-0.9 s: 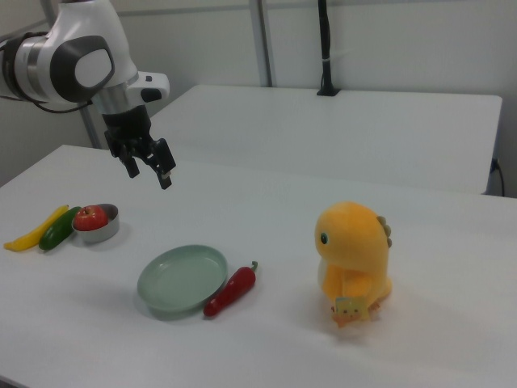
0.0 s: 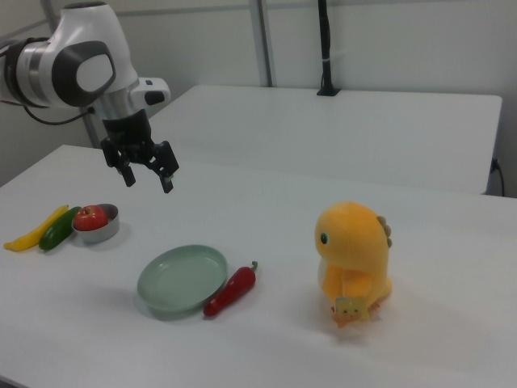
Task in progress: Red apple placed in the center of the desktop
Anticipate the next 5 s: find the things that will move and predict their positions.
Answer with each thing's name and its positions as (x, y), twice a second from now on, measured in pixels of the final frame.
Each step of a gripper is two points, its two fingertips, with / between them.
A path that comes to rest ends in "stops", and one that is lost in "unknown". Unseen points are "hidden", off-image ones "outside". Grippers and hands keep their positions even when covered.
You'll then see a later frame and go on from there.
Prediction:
red apple: (91, 221) (91, 221) (91, 221) (91, 221) (91, 221) (90, 219) (82, 203) (74, 188) (100, 182) (132, 191) (151, 210)
gripper: (169, 190)/(135, 185) (155, 204)/(121, 201) (121, 198)/(88, 196) (98, 202)/(66, 200) (106, 211)/(76, 211) (104, 213)/(76, 214) (105, 214)/(81, 216) (90, 190)/(67, 189) (112, 166)/(90, 163) (146, 192)/(126, 188) (169, 207)/(148, 204)

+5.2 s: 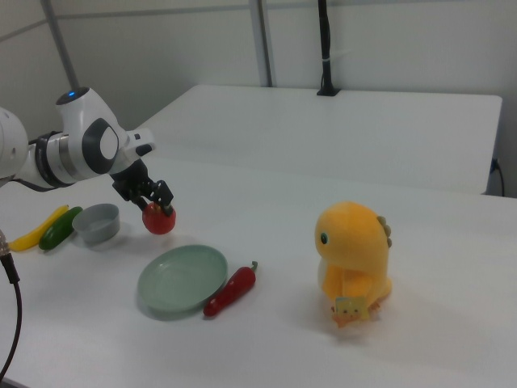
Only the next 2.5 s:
red apple: (159, 218) (160, 223) (160, 228) stops
gripper: (170, 213)/(149, 211) (172, 222)/(145, 219) (171, 219)/(145, 216) (167, 211)/(141, 209) (171, 175)/(146, 165) (175, 179)/(147, 168)

